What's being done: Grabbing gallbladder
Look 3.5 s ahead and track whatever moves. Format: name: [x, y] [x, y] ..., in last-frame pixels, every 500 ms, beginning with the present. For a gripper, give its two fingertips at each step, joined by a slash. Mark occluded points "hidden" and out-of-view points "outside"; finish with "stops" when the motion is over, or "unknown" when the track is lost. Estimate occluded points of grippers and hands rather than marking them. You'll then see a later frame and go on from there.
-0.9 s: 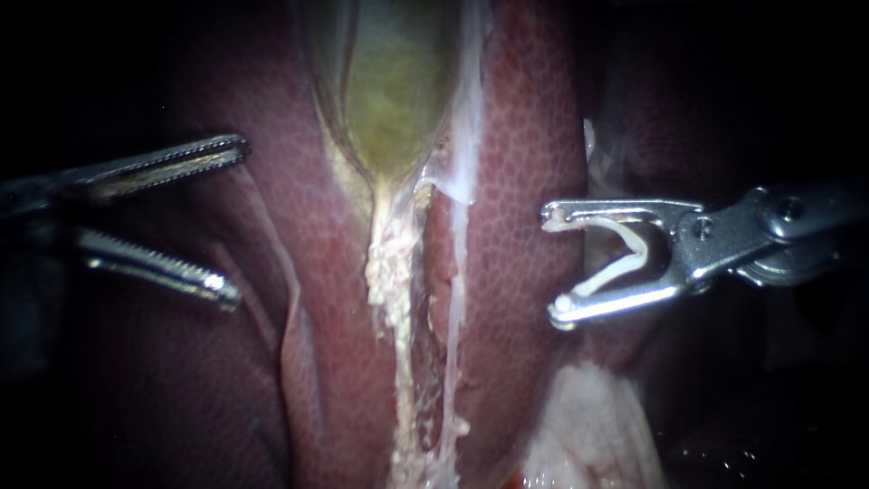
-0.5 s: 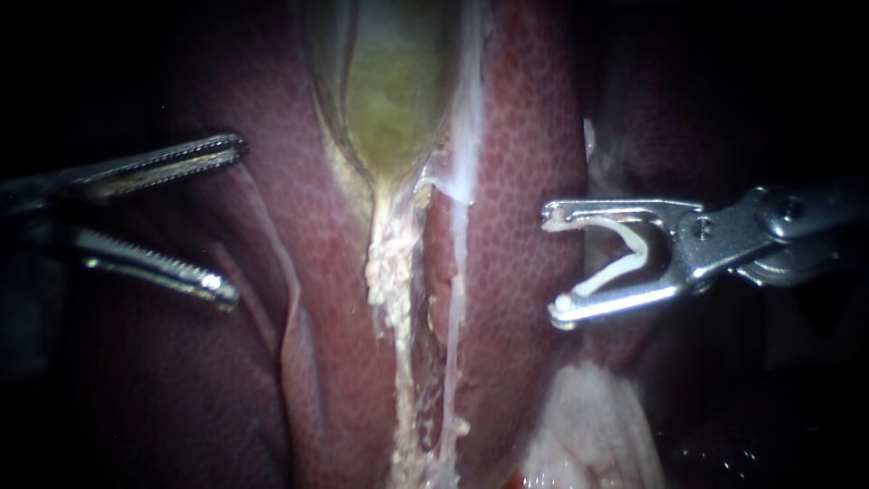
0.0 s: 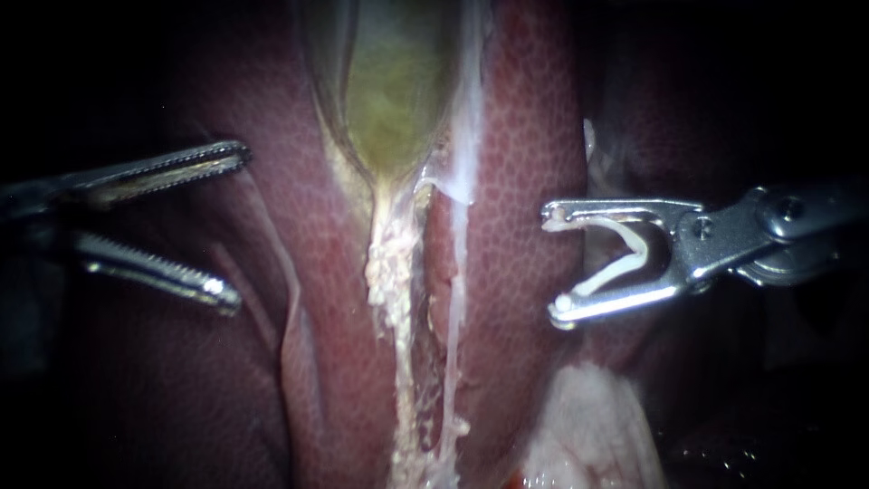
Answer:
left gripper: [244, 153]/[238, 304] [312, 215]/[308, 330] [362, 235]/[365, 322] [386, 238]/[395, 295] [394, 246]/[399, 254] [367, 242]/[371, 249] [334, 229]/[338, 235] [298, 209]/[302, 216]

